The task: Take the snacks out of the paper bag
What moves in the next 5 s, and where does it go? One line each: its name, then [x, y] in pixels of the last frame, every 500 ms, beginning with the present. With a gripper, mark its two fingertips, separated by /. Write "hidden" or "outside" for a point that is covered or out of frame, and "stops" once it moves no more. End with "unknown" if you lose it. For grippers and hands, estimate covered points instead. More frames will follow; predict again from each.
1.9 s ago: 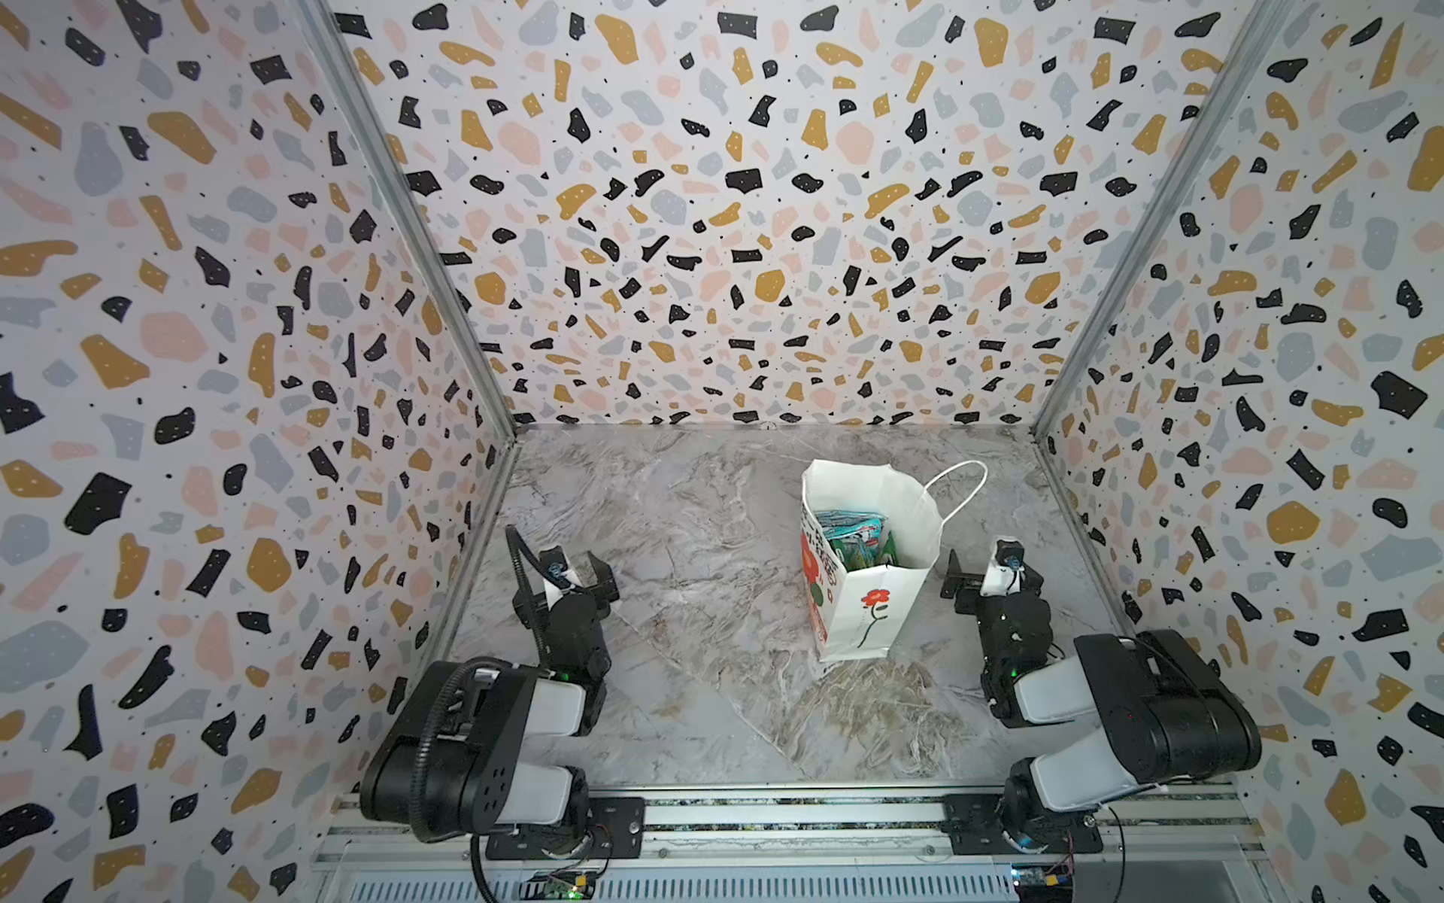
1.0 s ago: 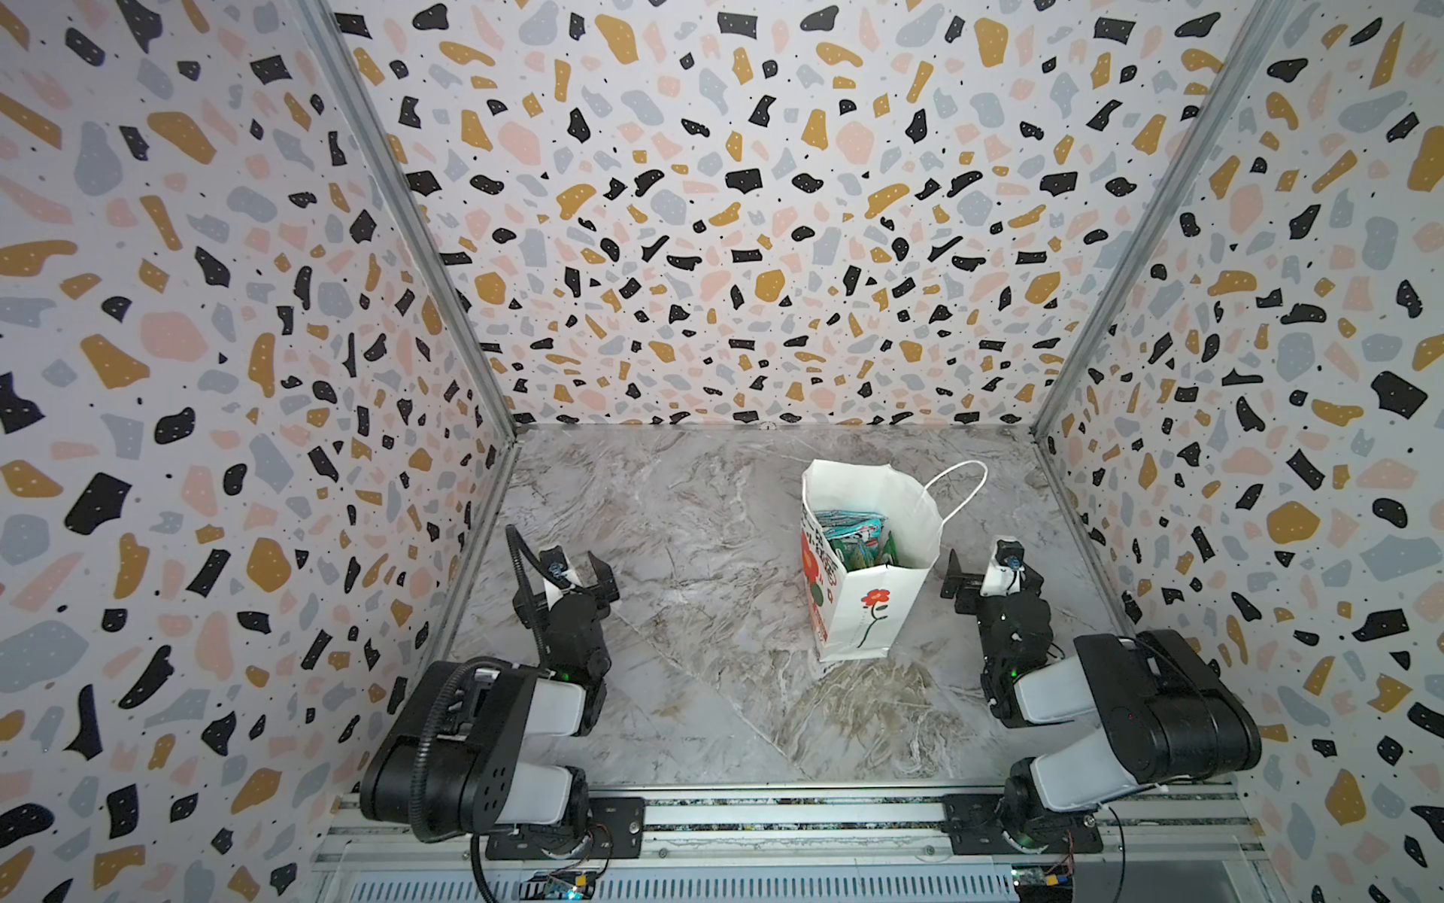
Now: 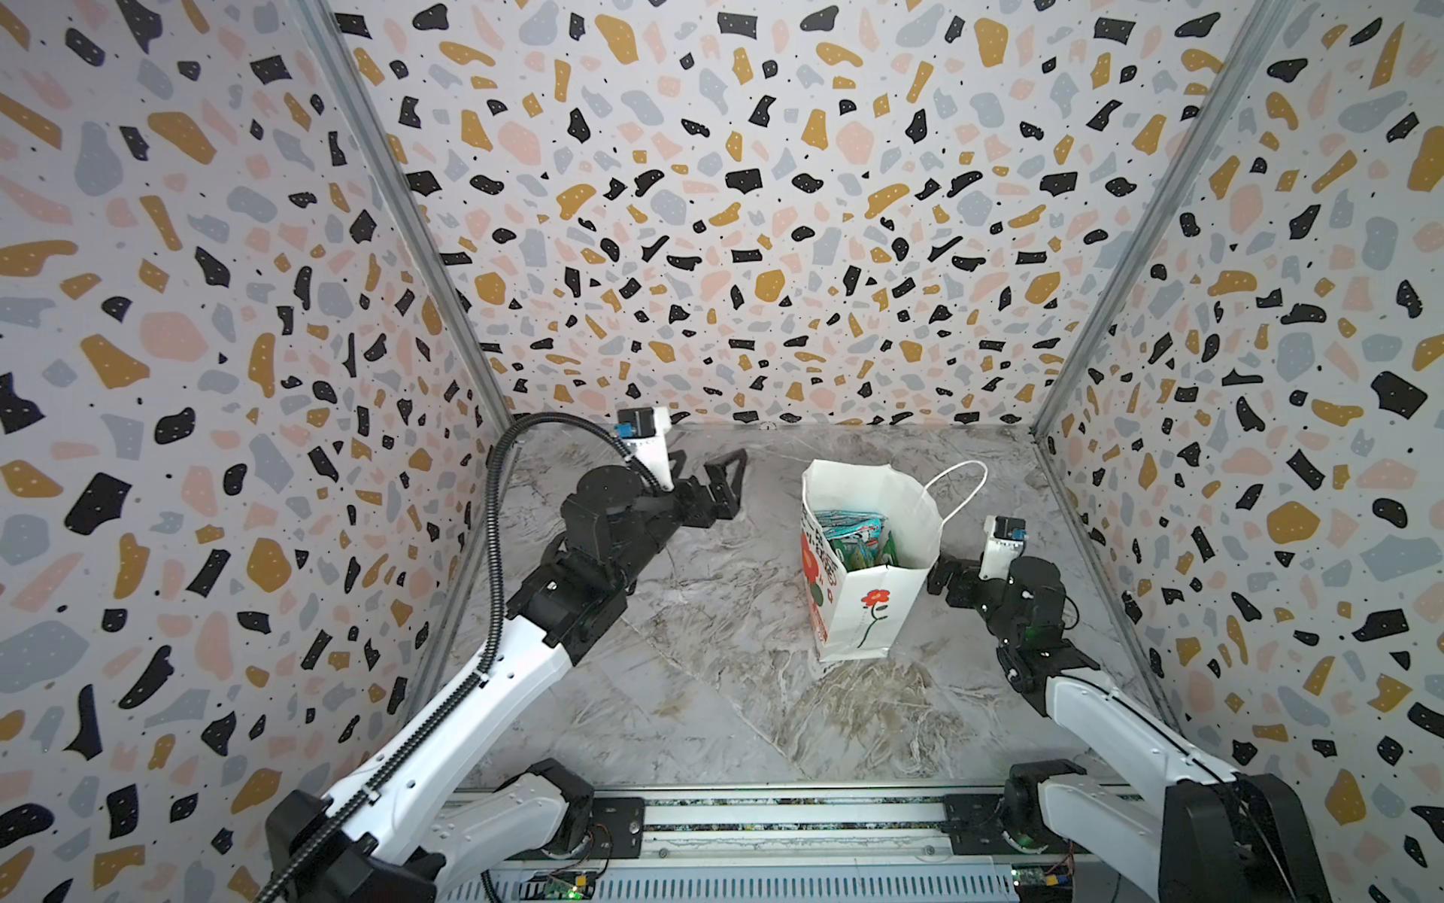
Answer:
white paper bag with red flower: [866, 560] [866, 560] [866, 560] [850, 554] [817, 542] [774, 508] [756, 498] [775, 542] [779, 555] stops
teal candy packet: [853, 537] [853, 537] [853, 537] [841, 533] [817, 521] [785, 491] [775, 487] [799, 522] stops
teal candy packet: [853, 528] [853, 528] [853, 528] [844, 524] [824, 512] [793, 484] [784, 480] [808, 517] [815, 526] [813, 525] hidden
green snack packet: [864, 555] [864, 555] [864, 555] [845, 552] [815, 542] [771, 515] [755, 508] [775, 544] [781, 555] stops
orange candy packet: hidden hidden hidden hidden [787, 535] [754, 501] [734, 491] [758, 522] [765, 531] stops
robot's left gripper: [684, 454]/[742, 454] [784, 484]/[831, 491] [802, 476]/[829, 478] [807, 463]/[809, 463] [772, 424]/[774, 425] [775, 389]/[777, 390] [781, 411]/[782, 411] [796, 456]/[797, 457] [802, 466]/[803, 467] [801, 474]/[802, 475] [796, 476]/[797, 477]
robot's right gripper: [929, 548]/[978, 553] [915, 572]/[960, 575] [911, 574]/[956, 576] [897, 587]/[939, 587] [837, 602]/[870, 597] [777, 569]/[805, 562] [753, 565]/[781, 557] [850, 572]/[886, 573] [858, 560]/[897, 550] [778, 594]/[804, 569] [787, 581]/[813, 563]

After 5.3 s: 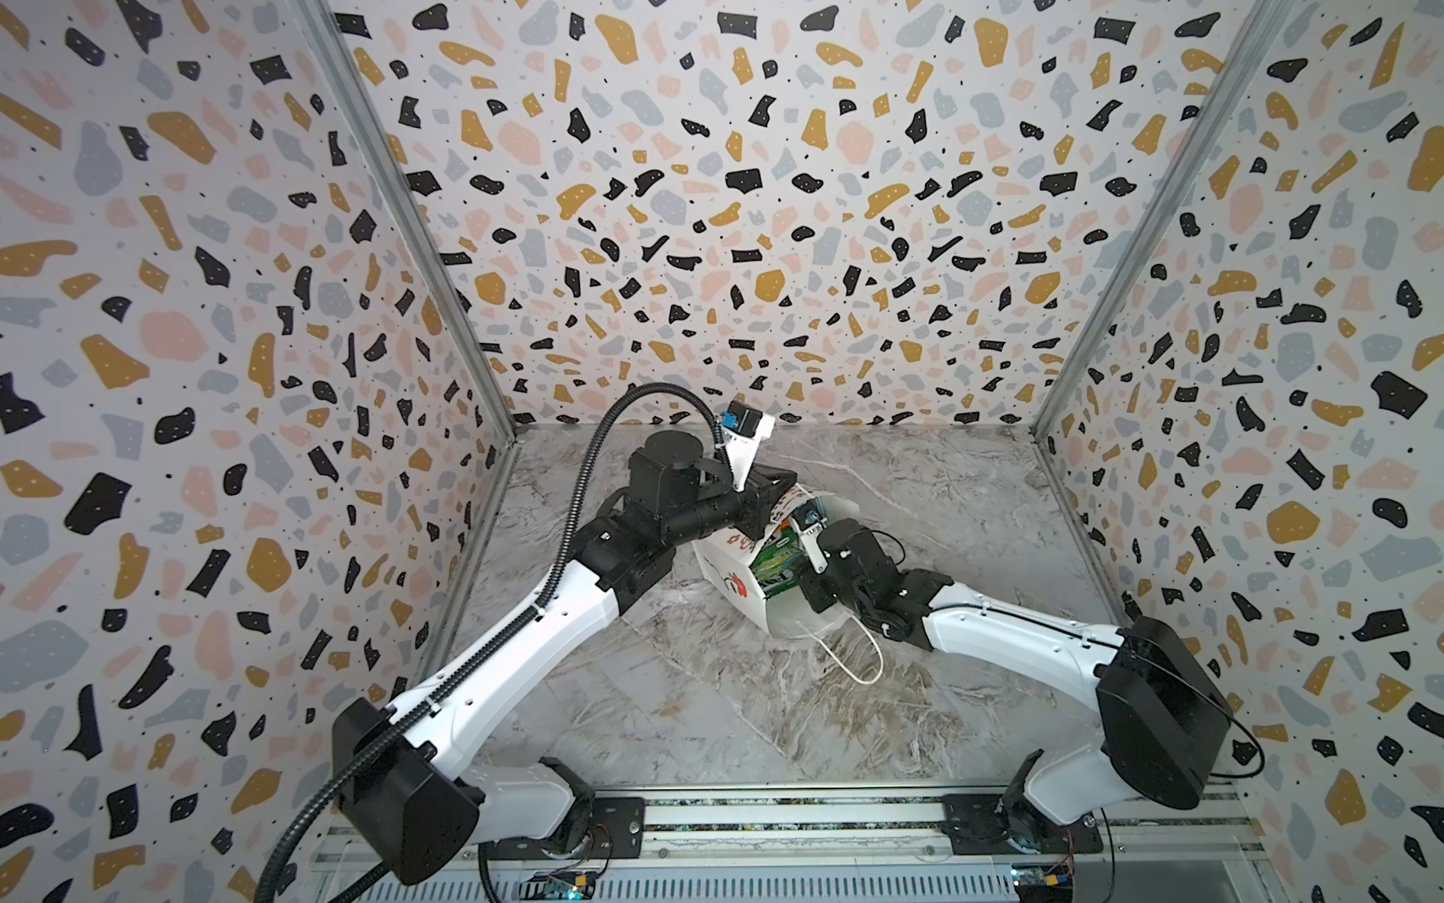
teal candy packet: [801, 531] [800, 527] [797, 522] [798, 525] [807, 531] [815, 529] [837, 510] [928, 470] [950, 484] [910, 480] [892, 487]
robot's left gripper: [796, 478]/[797, 479] [795, 482]/[797, 483] [795, 484]/[796, 485] [794, 484]/[795, 485] [783, 485]/[785, 486] [776, 479]/[777, 479] [775, 479]/[777, 479] [787, 487]/[788, 488] [798, 506]/[799, 508] [801, 515]/[803, 517] [809, 528]/[810, 529]
robot's right gripper: [796, 565]/[814, 554] [801, 552]/[817, 544] [801, 545]/[815, 539] [801, 549]/[802, 548] [816, 565]/[817, 565] [820, 561]/[820, 560] [846, 546]/[847, 545] [925, 509]/[926, 509] [951, 496]/[952, 496] [889, 480]/[889, 480] [900, 501]/[905, 501]

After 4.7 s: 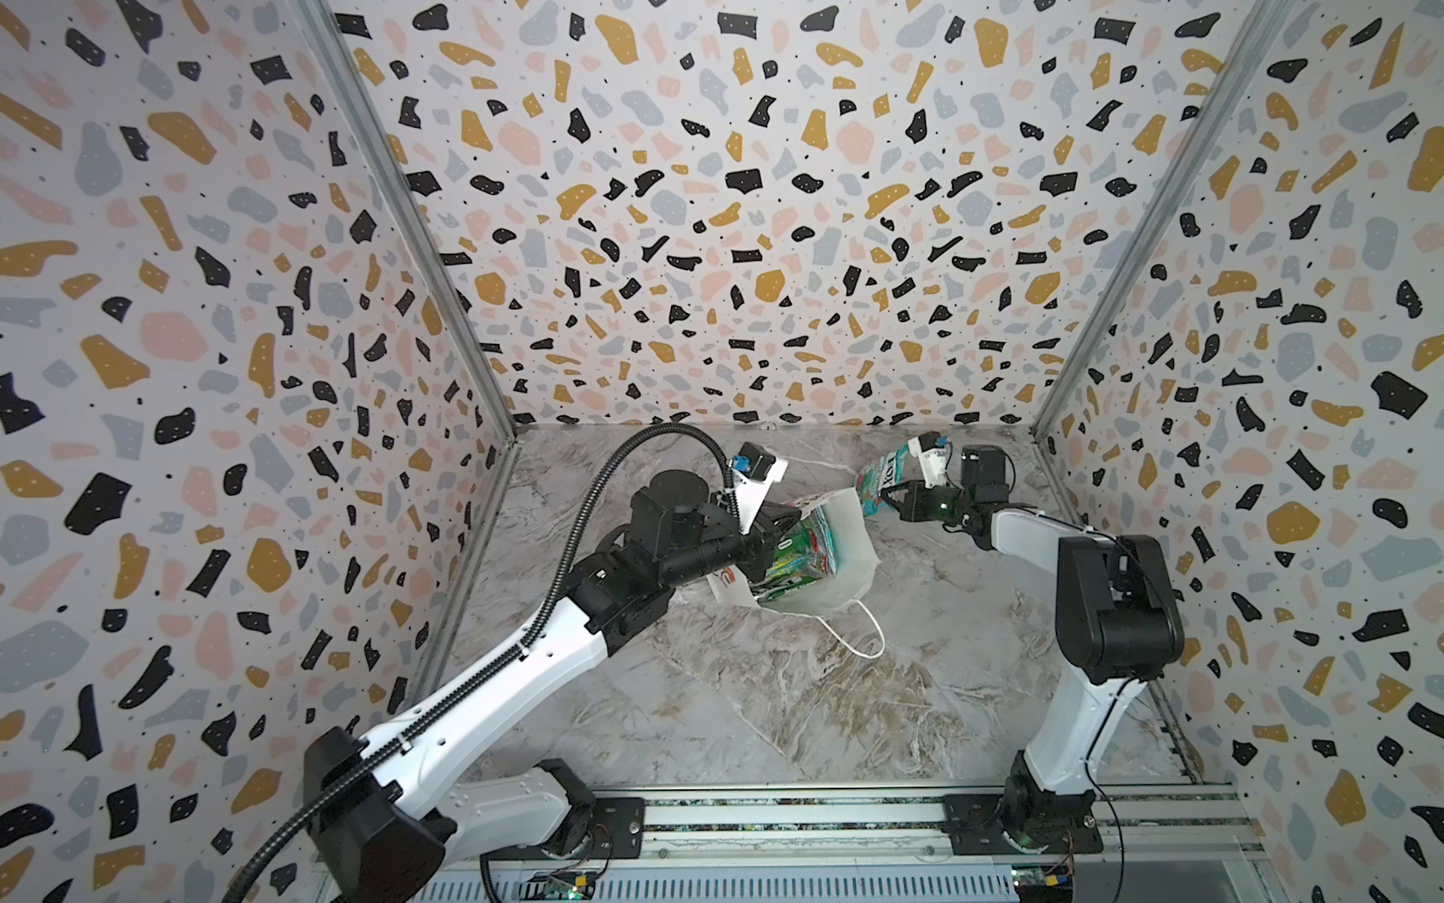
white paper bag with red flower: [794, 555] [804, 575] [813, 596] [816, 605] [814, 605] [813, 602] [812, 600] stops
teal candy packet: [819, 542] [824, 564] [827, 586] [829, 593] [835, 589] [835, 589] [835, 589] hidden hidden hidden hidden
green snack packet: [790, 564] [796, 589] [801, 609] [804, 616] [805, 616] [805, 614] [806, 611] [807, 610] [808, 608] stops
robot's left gripper: [802, 517]/[803, 518] [817, 537]/[819, 538] [825, 555]/[827, 556] [817, 548]/[819, 549] stops
robot's right gripper: [884, 489]/[885, 489] [904, 511]/[921, 513] [918, 504]/[943, 502] [876, 558]/[896, 539] [836, 627]/[851, 602] [817, 638]/[834, 617] [822, 634]/[840, 616] [833, 614]/[854, 602] [829, 592]/[851, 584] [826, 580]/[848, 573] [826, 571]/[837, 566]

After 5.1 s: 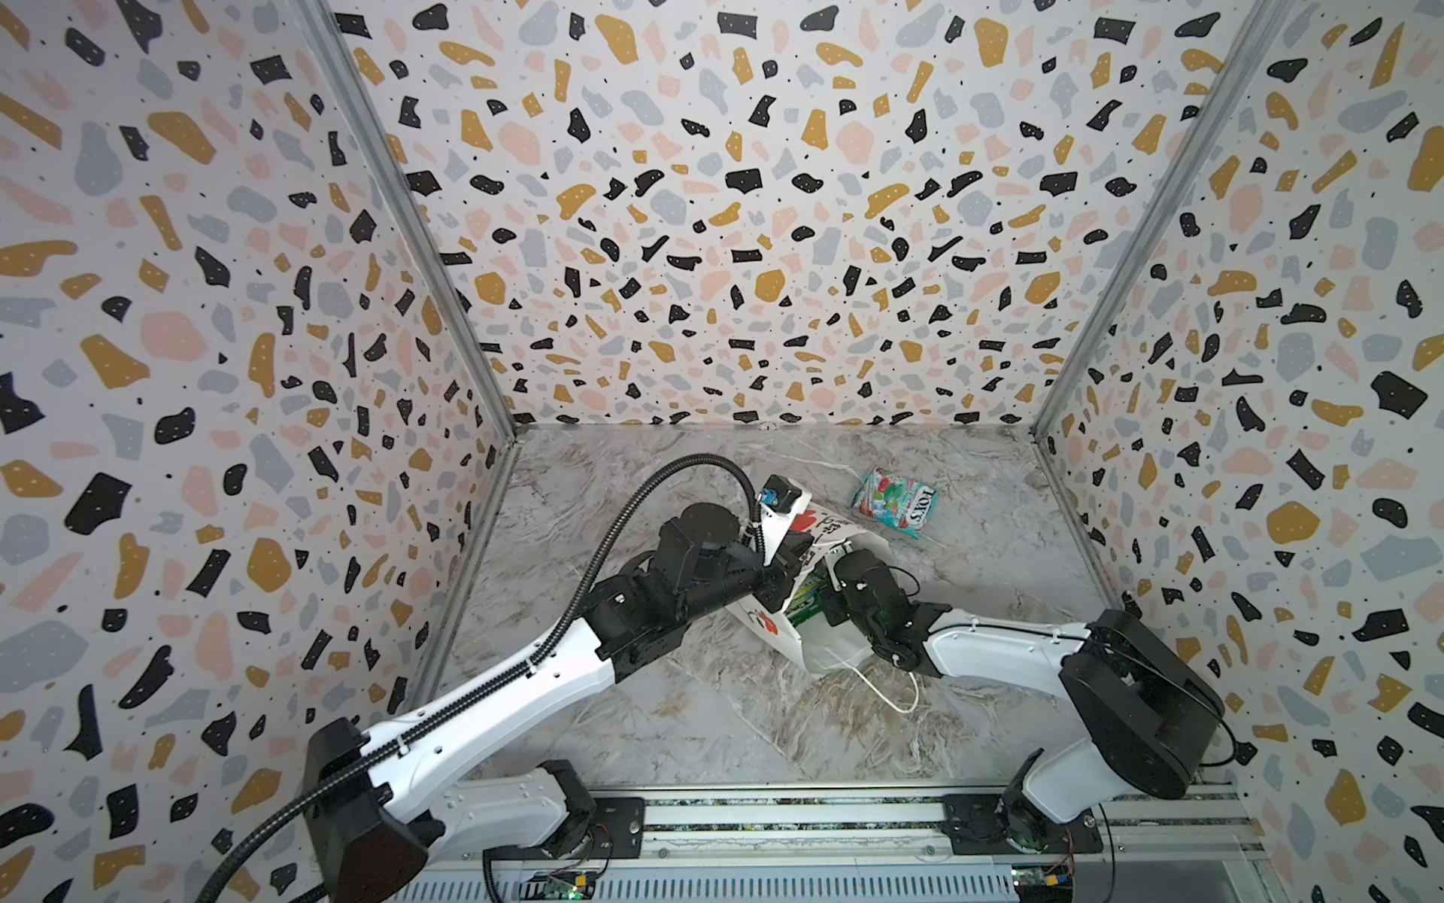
teal candy packet: hidden hidden [837, 585] [844, 591] [865, 567] [914, 535] [949, 529] [945, 524] [913, 512] [909, 520] [911, 533]
robot's right gripper: [828, 569]/[830, 568] [827, 572]/[828, 571] [834, 586]/[835, 585] [846, 599]/[846, 599] [872, 577]/[872, 577] [916, 546]/[916, 545] [960, 525]/[961, 525] [966, 527]/[967, 527] [895, 530]/[896, 530] [868, 535]/[869, 535] [895, 562]/[895, 562]

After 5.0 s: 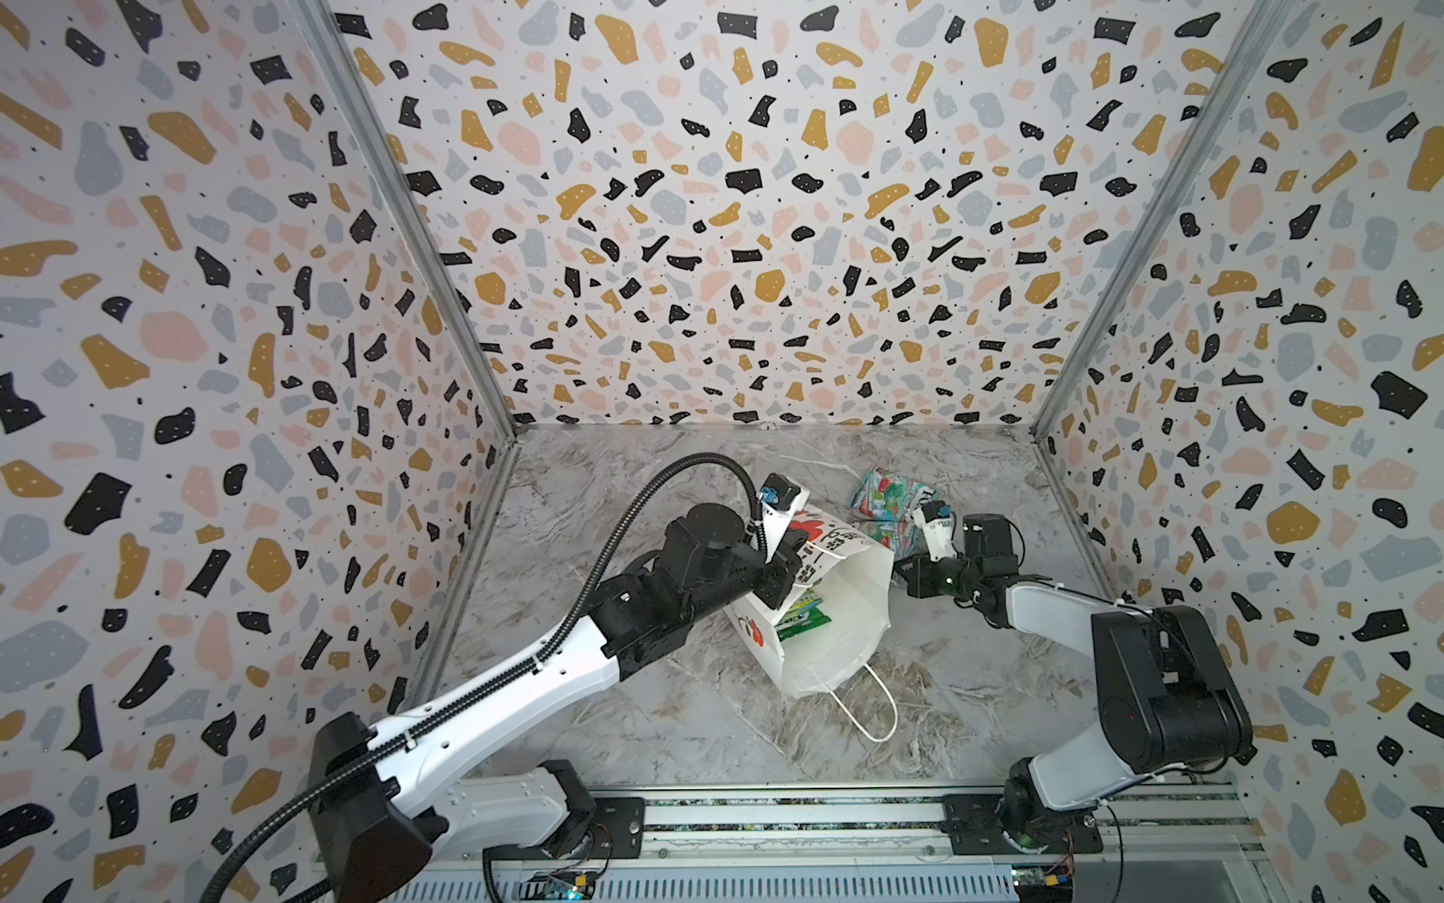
teal candy packet: [911, 533] [907, 553] [898, 562] stops
robot's right gripper: [895, 562]/[895, 562] [904, 573]/[922, 572] [917, 554]/[945, 552] [882, 577]/[901, 561] [830, 623]/[844, 601] [817, 638]/[834, 613] [828, 628]/[850, 602] [827, 631]/[849, 603] [803, 650]/[818, 628] [823, 621]/[838, 609] [793, 603]/[809, 593]

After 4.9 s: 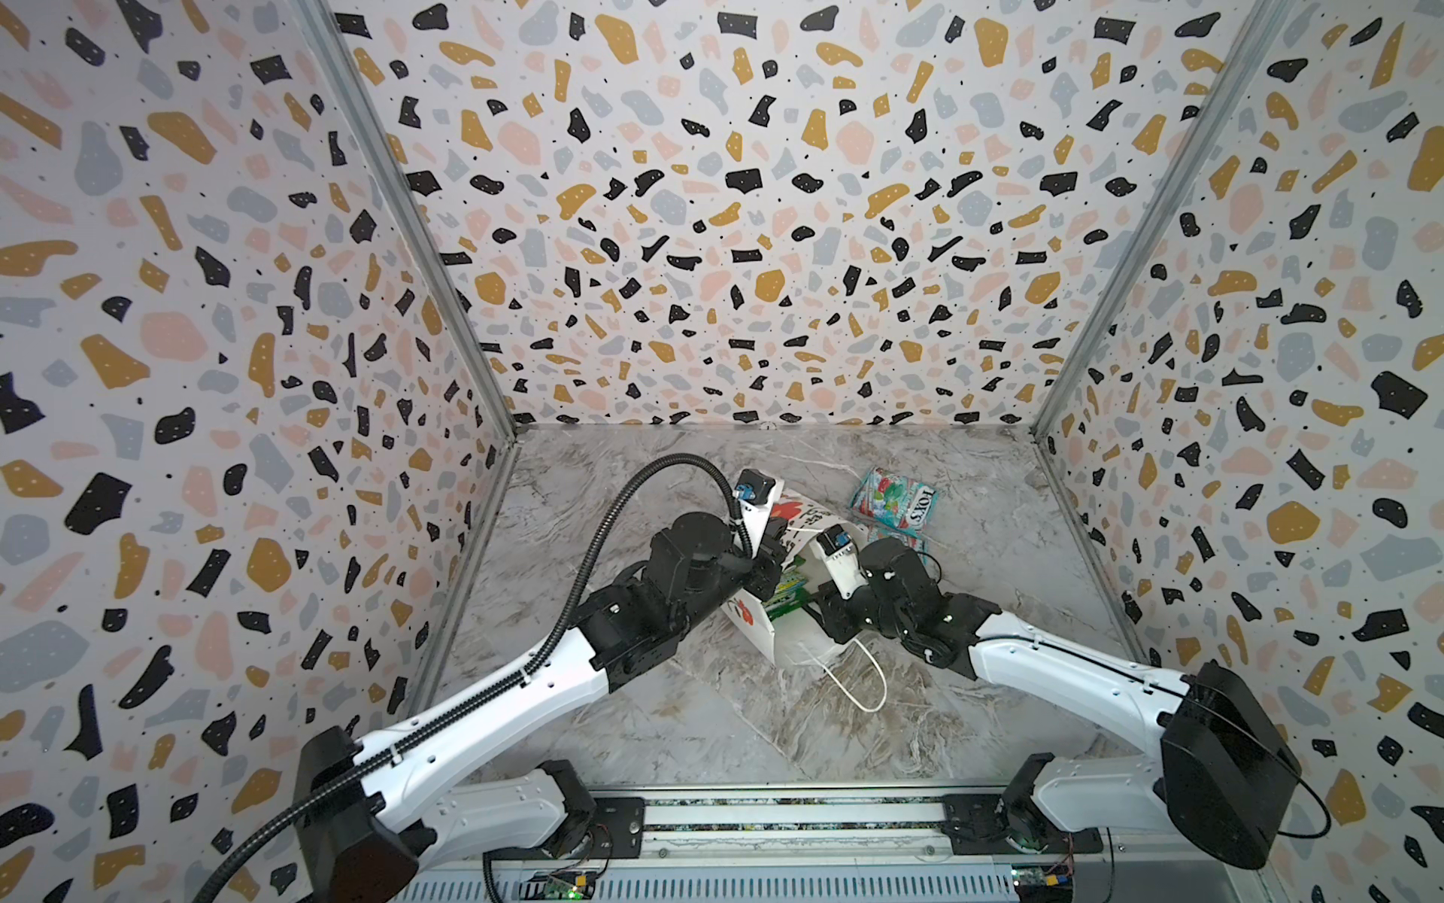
orange candy packet: hidden hidden hidden hidden hidden hidden hidden hidden [786, 578] [805, 586] [848, 576]
robot's right gripper: [799, 603]/[815, 592] [773, 599]/[788, 597] [769, 576]/[781, 581] [762, 553]/[776, 563] [759, 539]/[772, 549] [758, 537]/[770, 546] [764, 542]/[764, 543] [770, 559]/[771, 559] [782, 568]/[783, 568] [806, 580]/[807, 580] [856, 571]/[857, 571]

